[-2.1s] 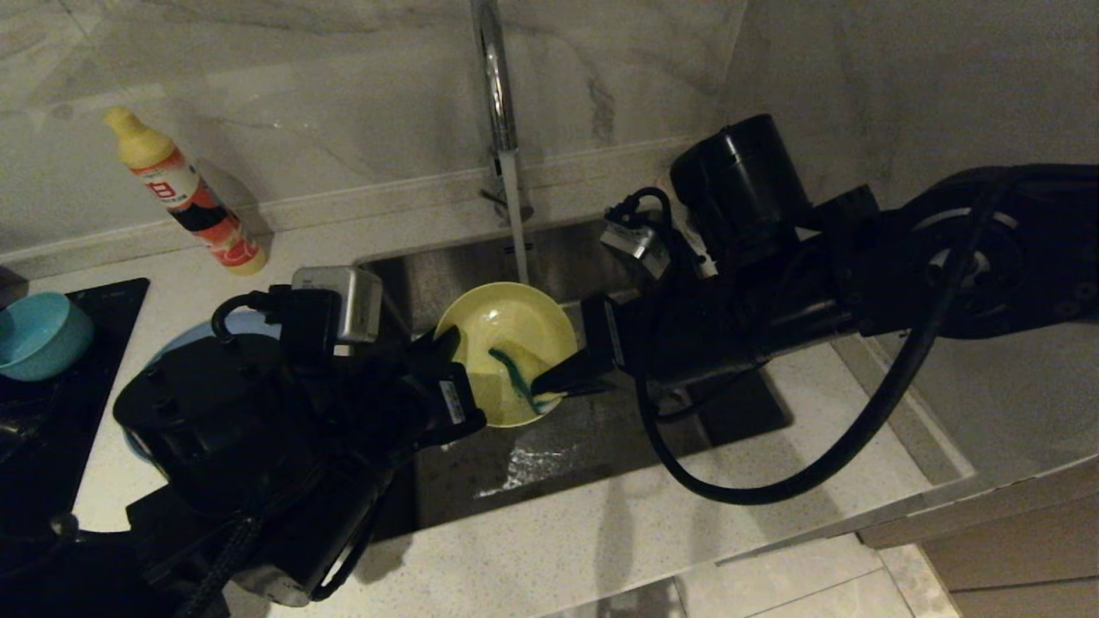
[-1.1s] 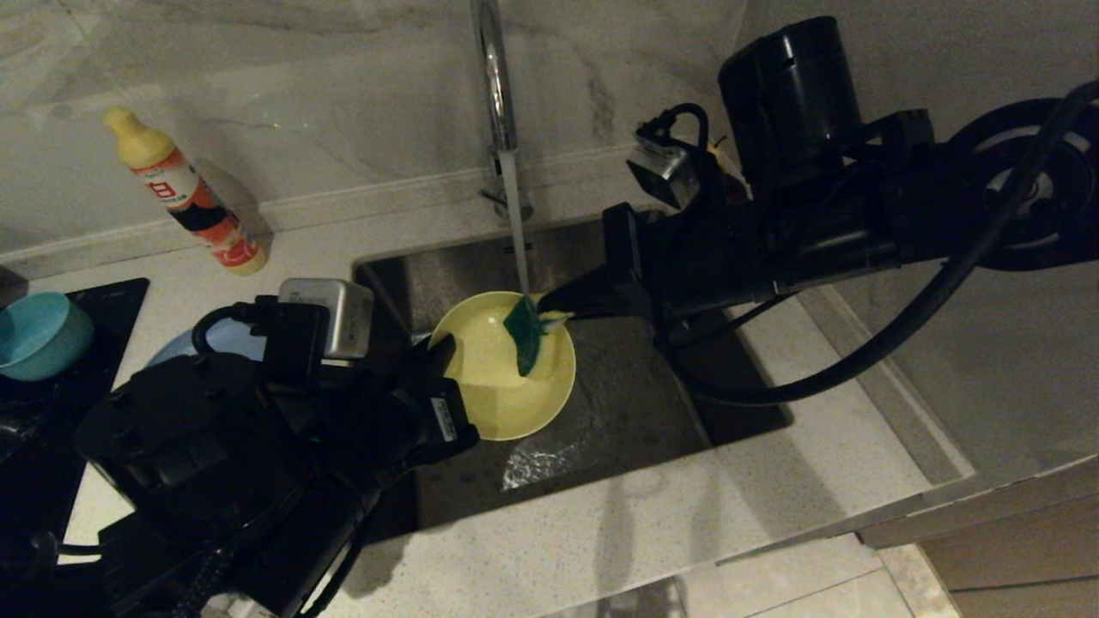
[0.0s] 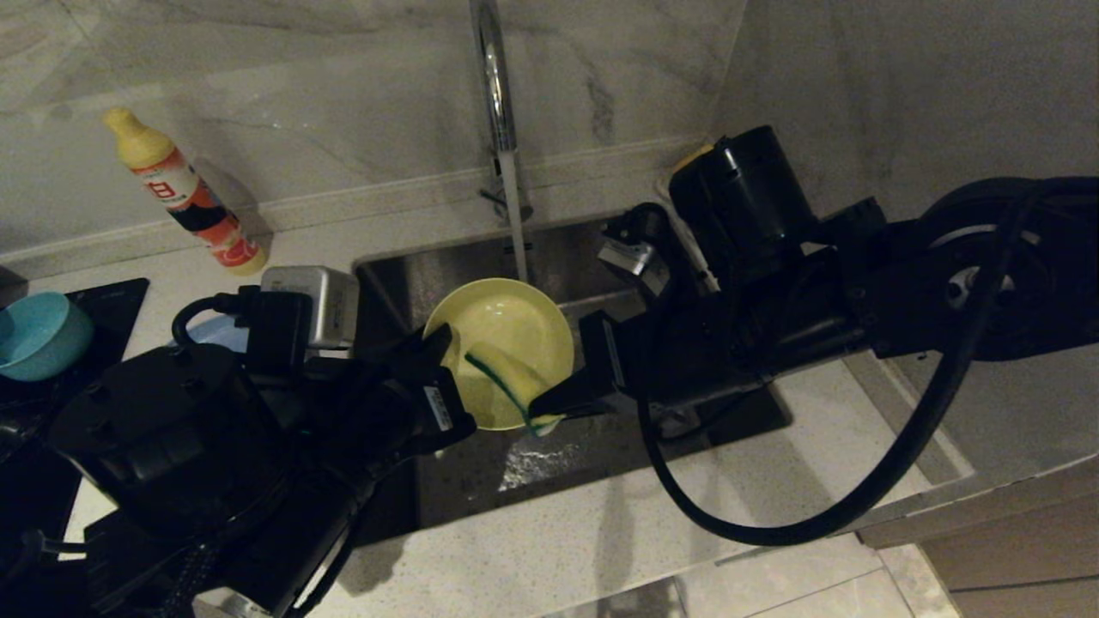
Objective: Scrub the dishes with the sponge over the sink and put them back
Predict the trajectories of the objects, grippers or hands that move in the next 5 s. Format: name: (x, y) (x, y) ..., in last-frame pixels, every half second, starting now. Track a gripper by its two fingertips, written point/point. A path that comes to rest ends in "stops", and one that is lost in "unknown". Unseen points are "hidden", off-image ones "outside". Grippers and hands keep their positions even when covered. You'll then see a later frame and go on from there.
yellow and green sponge: (513, 386) (516, 365) (518, 344) (520, 325) (524, 338) (527, 351) (530, 353) (533, 339) (538, 333) (572, 308) (652, 271)
robot's left gripper: (438, 329)/(439, 329) (435, 326)/(436, 326) (434, 335)/(436, 335) (434, 333)/(435, 333) (431, 321)/(432, 321) (428, 319)/(429, 319) (430, 324)/(431, 324) (431, 340)/(433, 340) (438, 350)/(439, 350) (436, 344)/(437, 344) (416, 359)/(417, 358)
robot's right gripper: (523, 419)/(525, 420) (545, 373)/(546, 374) (550, 330)/(551, 331) (513, 323)/(515, 324) (494, 395)/(496, 395) (518, 418)/(520, 419) (543, 361)/(544, 362) (539, 325)/(540, 326) (522, 326)/(524, 327) (568, 340)/(570, 341) (666, 269)/(667, 270)

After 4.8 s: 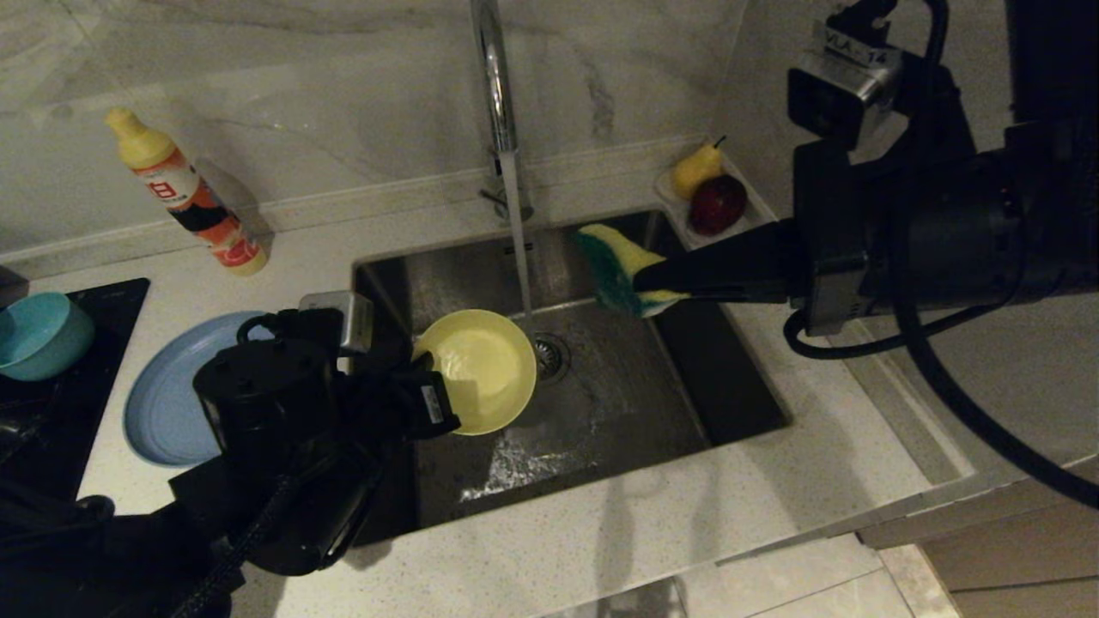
yellow bowl: (474, 373) (484, 334) (504, 316) (507, 312) (500, 311) (487, 312) (474, 312) (457, 298) (440, 278) (422, 259) (413, 252)
yellow and green sponge: (629, 271) (686, 271) (710, 288) (709, 298) (706, 305) (704, 312) (701, 318) stops
robot's left gripper: (421, 357)/(422, 357) (433, 336)/(434, 336) (460, 328)/(461, 328) (463, 320)/(464, 319) (464, 327)/(465, 326) (460, 337)/(461, 337) (436, 318)/(437, 318) (383, 257)/(384, 257) (375, 258)/(376, 258) (371, 233)/(372, 233) (368, 229)/(369, 229)
robot's right gripper: (631, 289)/(632, 290) (700, 284)/(701, 285) (725, 300)/(726, 301) (724, 316)/(725, 316) (721, 326)/(722, 327) (721, 335)/(722, 336) (718, 338)/(719, 339) (715, 341)/(716, 342) stops

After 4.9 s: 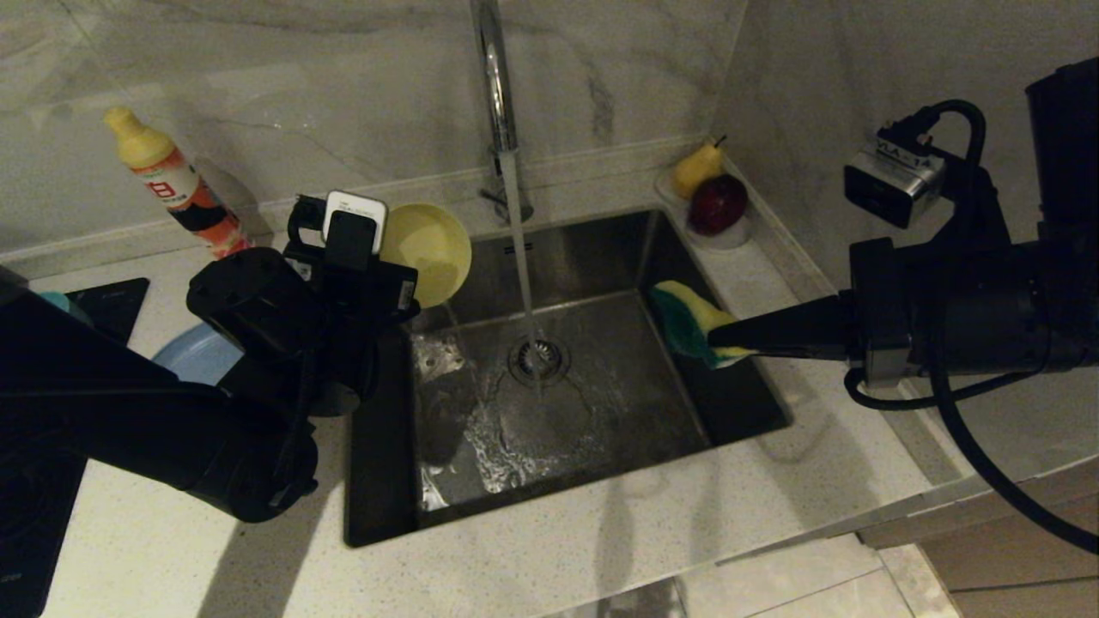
yellow bowl: (417, 256) (384, 233) (330, 249) (230, 260) (69, 291) (9, 379) (3, 406) (1, 429) (0, 447) stops
yellow and green sponge: (697, 324) (699, 331) (706, 345) (706, 361) (711, 369) (708, 379) (706, 381) (704, 382) (701, 384) (695, 394) (694, 392)
robot's left gripper: (368, 229)/(370, 230) (330, 210)/(331, 211) (277, 250)/(279, 250) (176, 281)/(178, 281) outside outside outside outside outside outside outside
robot's right gripper: (710, 343)/(711, 344) (711, 350)/(712, 351) (714, 365)/(715, 366) (714, 380)/(716, 381) (720, 390)/(721, 391) (718, 401)/(718, 402) (712, 403)/(713, 404) (710, 402)/(711, 403) (709, 402)/(710, 403) (701, 414)/(702, 415) (702, 414)/(703, 415)

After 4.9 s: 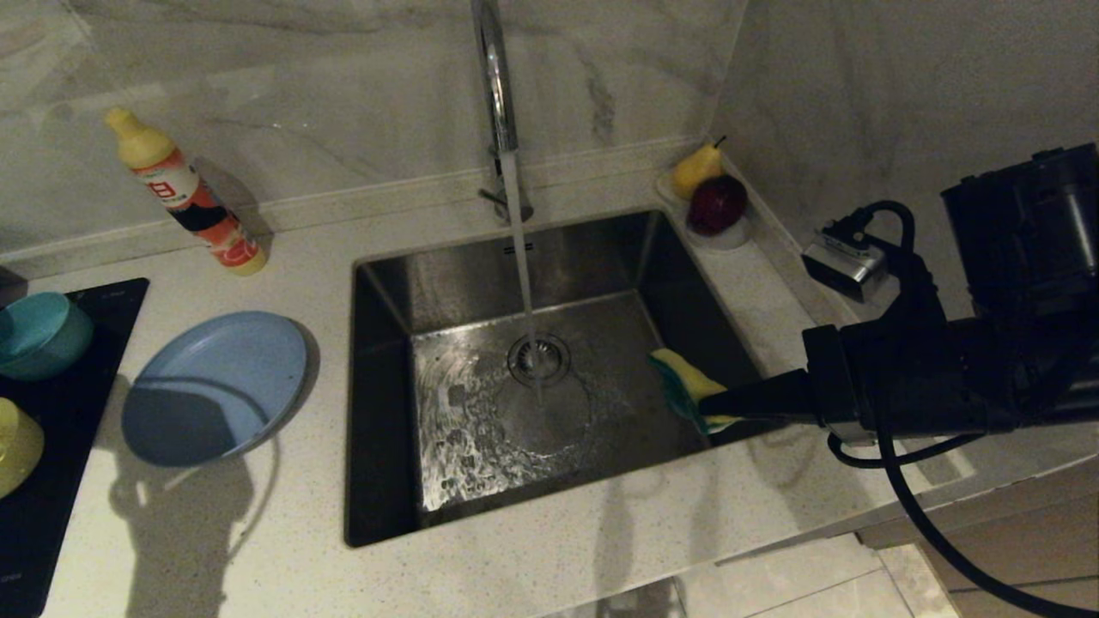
yellow and green sponge: (694, 391) (698, 395) (699, 398) (699, 401) (701, 404) (705, 405) (708, 409) (711, 417) (714, 421) (724, 419) (733, 415)
robot's left gripper: outside outside (70, 442)/(76, 437) (68, 466)/(121, 424) (75, 473)/(148, 422) (104, 464)/(179, 409) (118, 454)/(194, 398) (123, 437)/(194, 377) (126, 429)/(197, 369) (138, 429)/(209, 370) (141, 435)/(213, 376)
robot's right gripper: (701, 413)/(702, 413) (706, 416)/(707, 417) (707, 420)/(707, 421) (707, 425)/(708, 425) (709, 425)/(710, 425) (717, 425)/(718, 425) (720, 435)/(721, 435) (721, 444)/(722, 445) (720, 447)/(721, 447) (733, 448)/(733, 448) (743, 441)/(744, 441)

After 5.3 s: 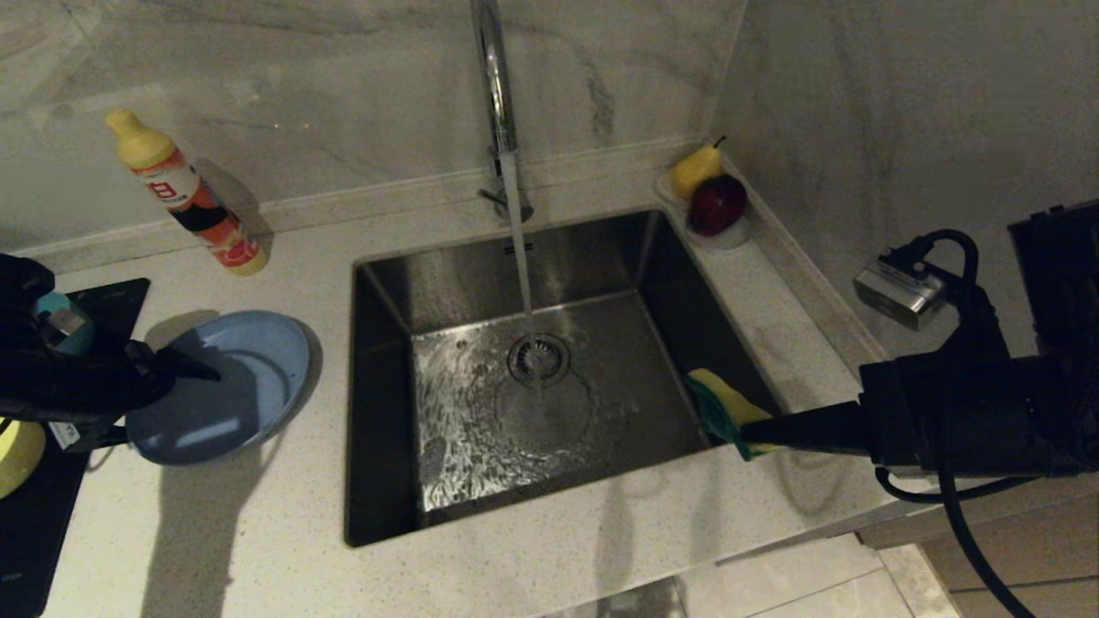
yellow and green sponge: (735, 414) (737, 416) (739, 419) (741, 420) (742, 419) (756, 435) (764, 446) (766, 460) (770, 463) (774, 465) (776, 472)
blue plate: (218, 388) (223, 374) (227, 361) (229, 348) (225, 335) (280, 283) (403, 272) (483, 293) (519, 323) (501, 319) (438, 271)
robot's left gripper: (141, 437)/(213, 378) (136, 440)/(209, 381) (141, 420)/(178, 392) (155, 407)/(156, 406) (135, 371)/(136, 370) (185, 315)/(185, 314) (318, 302)/(319, 301) (403, 314)/(404, 313) (442, 330)/(442, 330) (439, 336)/(440, 335) (342, 272)/(343, 271)
robot's right gripper: (744, 439)/(745, 440) (746, 448)/(747, 449) (750, 448)/(751, 449) (750, 446)/(751, 446) (753, 444)/(754, 444) (766, 463)/(767, 464) (776, 477)/(777, 477) (778, 488)/(779, 488) (784, 493)/(785, 493) (789, 498)/(789, 498) (787, 505)/(788, 505)

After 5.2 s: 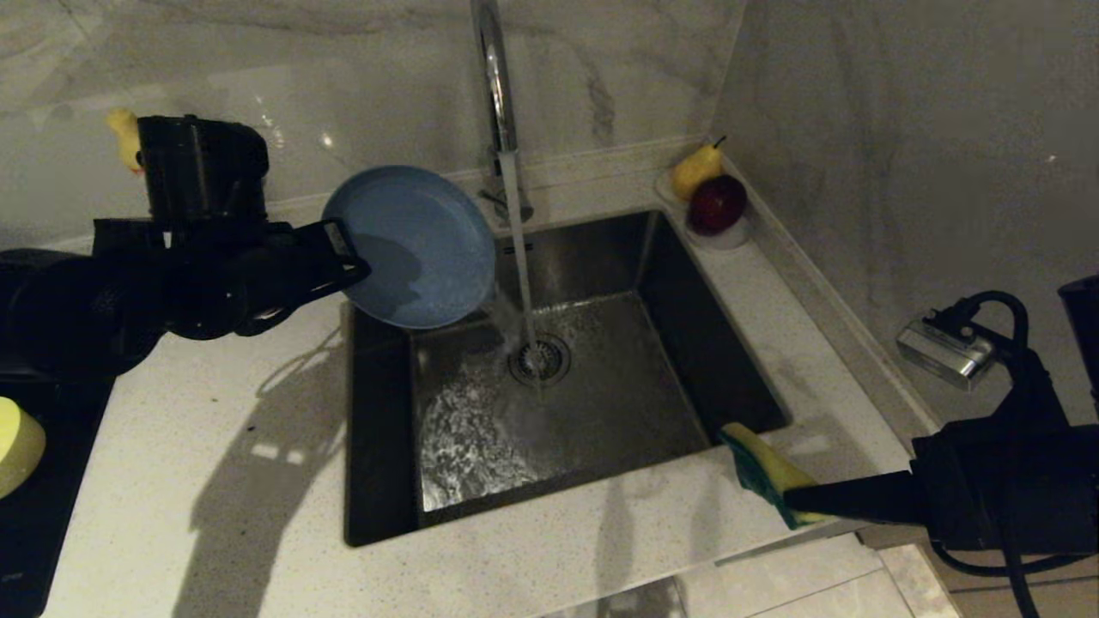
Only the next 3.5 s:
blue plate: (409, 247) (398, 276) (387, 305) (373, 355) (347, 489) (335, 574) (364, 570) (416, 545)
robot's left gripper: (324, 254)/(325, 253) (292, 218)/(294, 218) (287, 232)/(288, 232) (266, 348)/(268, 348) (240, 473)/(241, 473) (228, 546)/(229, 546) (273, 531)/(274, 531) (333, 484)/(334, 485)

